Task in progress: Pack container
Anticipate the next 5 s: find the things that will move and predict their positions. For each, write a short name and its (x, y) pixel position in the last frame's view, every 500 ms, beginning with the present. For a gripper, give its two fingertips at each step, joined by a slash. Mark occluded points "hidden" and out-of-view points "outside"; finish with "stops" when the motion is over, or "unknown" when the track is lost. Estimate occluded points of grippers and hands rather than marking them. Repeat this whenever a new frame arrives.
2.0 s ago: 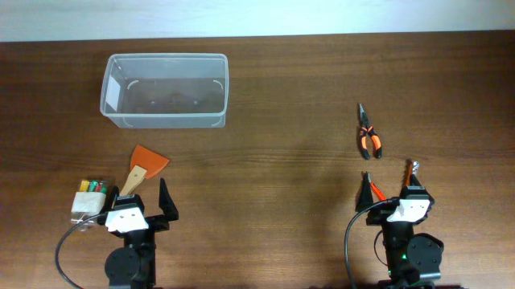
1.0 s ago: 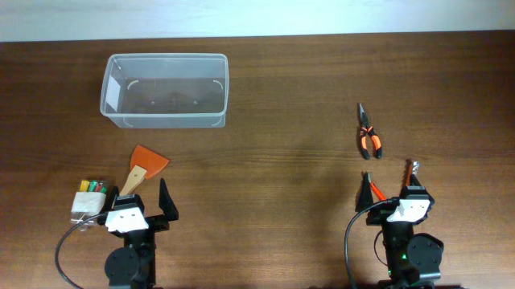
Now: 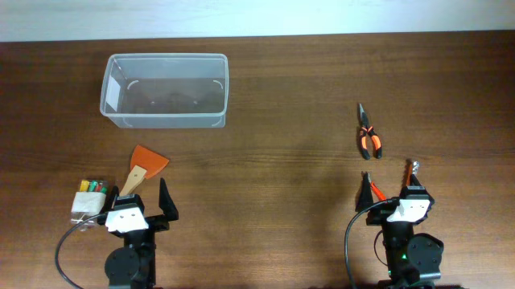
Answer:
clear plastic container: (165, 90) (165, 90) (165, 90) (165, 90) (165, 90) (165, 90) (165, 90) (165, 90) (168, 90) (181, 93) (207, 101)
robot's left gripper: (117, 187)/(161, 179) (117, 187)/(161, 179) (122, 184)/(166, 179) (117, 156)/(164, 150) (121, 155)/(166, 149) (123, 143)/(160, 140) (140, 72)/(169, 72) (196, 79)/(208, 81) (213, 96)/(213, 96) (241, 103)/(241, 103) (272, 122)/(272, 122)
robot's right gripper: (366, 176)/(409, 176) (360, 177)/(402, 175) (347, 173)/(386, 166) (343, 118)/(382, 118) (321, 73)/(321, 73) (285, 64)/(285, 64) (315, 73)/(315, 73) (351, 71)/(351, 71) stops

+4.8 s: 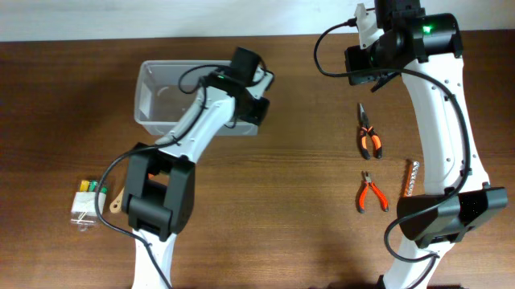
clear plastic container: (199, 97) (220, 106) (220, 106) (220, 106) (225, 109) (230, 112) (237, 115) (241, 119) stops
robot's left gripper: (259, 113)/(259, 113) (271, 117)/(271, 117) (175, 55)/(179, 56) (110, 53)/(110, 53) (110, 52)/(110, 52) (110, 52)/(110, 52) (110, 52)/(110, 52) (110, 52)/(110, 52) (113, 66)/(113, 66) (171, 85)/(171, 85) (185, 100)/(185, 100)
robot's right gripper: (354, 71)/(355, 71) (353, 72)/(355, 71) (336, 75)/(336, 75) (275, 100)/(275, 100) (269, 122)/(269, 122) (277, 136)/(277, 136) (293, 146)/(293, 146) (297, 147)/(297, 147) (311, 137)/(315, 135) (326, 125)/(326, 125) (318, 136)/(318, 136)

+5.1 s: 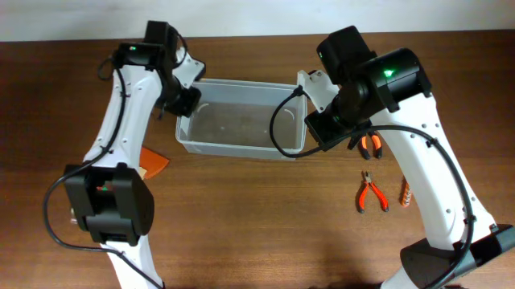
robot's left gripper: (189, 110)/(189, 110) (202, 144)/(202, 144) (201, 154)/(201, 154) (186, 93)/(202, 100) (109, 81)/(158, 90) (106, 128)/(157, 135) (108, 165)/(151, 160) stops
robot's right gripper: (318, 136)/(318, 136) (318, 136)/(318, 136) (318, 136)/(318, 136) (296, 115)/(324, 96) (396, 100)/(449, 94) (402, 155)/(455, 161) (355, 143)/(392, 139) (346, 142)/(380, 136) (343, 144)/(375, 138) (340, 147)/(371, 141) (345, 147)/(363, 144)

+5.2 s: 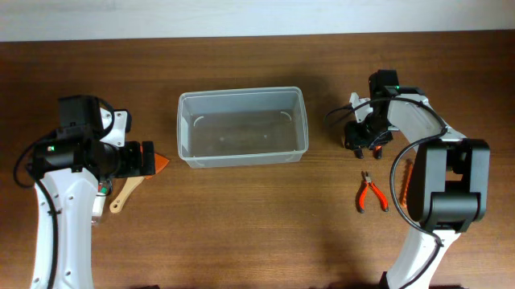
orange and black needle-nose pliers: (368, 135) (368, 135) (368, 135) (368, 135) (371, 134) (376, 120) (314, 116) (253, 112) (240, 130) (243, 145) (245, 145)
robot's left gripper: (110, 164)/(153, 160) (110, 164)/(153, 160) (110, 164)/(153, 160) (110, 164)/(153, 160) (110, 164)/(153, 160) (110, 164)/(153, 160) (110, 164)/(153, 160) (70, 140)/(120, 132) (25, 120)/(83, 108) (26, 121)/(84, 109) (27, 124)/(85, 112)
robot's right gripper: (346, 146)/(361, 144) (349, 146)/(366, 145) (353, 146)/(368, 146) (358, 147)/(366, 146) (362, 146)/(363, 146) (366, 129)/(366, 129) (285, 117)/(285, 116) (256, 121)/(257, 121) (251, 139)/(251, 139) (250, 155)/(254, 136) (319, 81)/(357, 56)

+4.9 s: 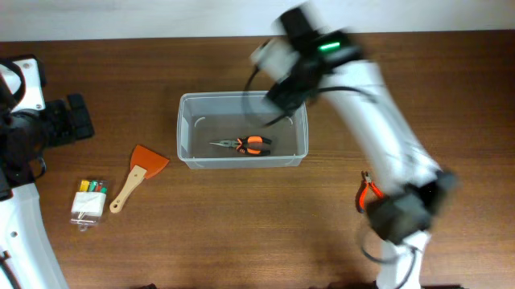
small red-handled cutters: (371, 193) (371, 193) (371, 193) (371, 193) (371, 193) (371, 193) (371, 193) (368, 192) (365, 189) (360, 185) hidden
robot's left gripper: (26, 122)/(85, 110) (29, 124)/(87, 112) (35, 122)/(92, 111) stops
robot's right gripper: (279, 102)/(305, 72) (400, 107)/(449, 112) (381, 187)/(426, 192) (337, 184)/(373, 185) (335, 191)/(371, 193) (334, 189)/(370, 192) (333, 192)/(368, 195) (342, 193)/(363, 194) (349, 193)/(355, 193) (351, 186)/(351, 186) (319, 92)/(320, 91)

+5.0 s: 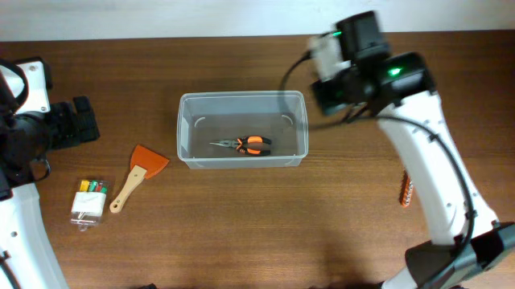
small red-handled cutters: hidden (255, 123) (257, 130) (260, 136) stops
orange socket rail: (410, 183) hidden hidden (410, 183) (410, 183) (410, 183) (410, 183) (410, 183) (410, 183) (407, 179) (378, 77)
robot's right gripper: (319, 92)/(320, 91) (258, 129)/(258, 129) (256, 156)/(261, 136) (296, 91)/(329, 59) (442, 114)/(495, 131) (418, 153)/(458, 173) (396, 172)/(430, 190) (394, 175)/(424, 192) (405, 180)/(413, 185) (405, 180)/(406, 181) (369, 70)/(370, 70)

